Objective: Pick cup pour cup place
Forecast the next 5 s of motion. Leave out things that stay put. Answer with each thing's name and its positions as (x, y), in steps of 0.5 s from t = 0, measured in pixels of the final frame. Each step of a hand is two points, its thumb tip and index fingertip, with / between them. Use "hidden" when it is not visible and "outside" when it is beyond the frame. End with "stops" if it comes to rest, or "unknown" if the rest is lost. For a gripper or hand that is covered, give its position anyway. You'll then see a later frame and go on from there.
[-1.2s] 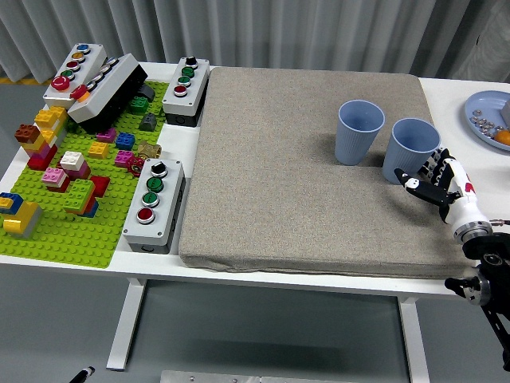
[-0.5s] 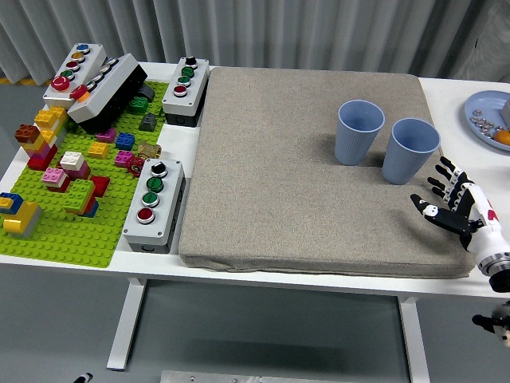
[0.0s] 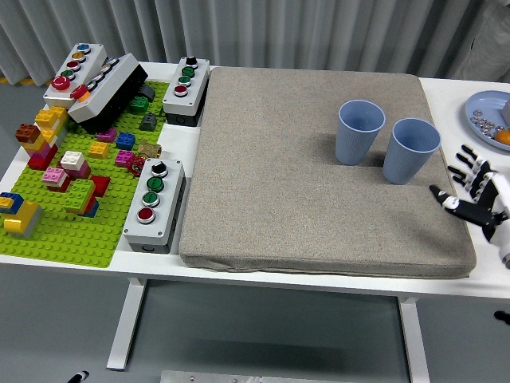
left robot hand: (85, 373)/(88, 381) (78, 362)/(83, 380) (84, 361)/(88, 379) (84, 363)/(89, 381) (83, 362)/(89, 379) (86, 360)/(91, 377) (90, 363)/(95, 380) (89, 364)/(93, 381) (88, 367)/(91, 381) stops

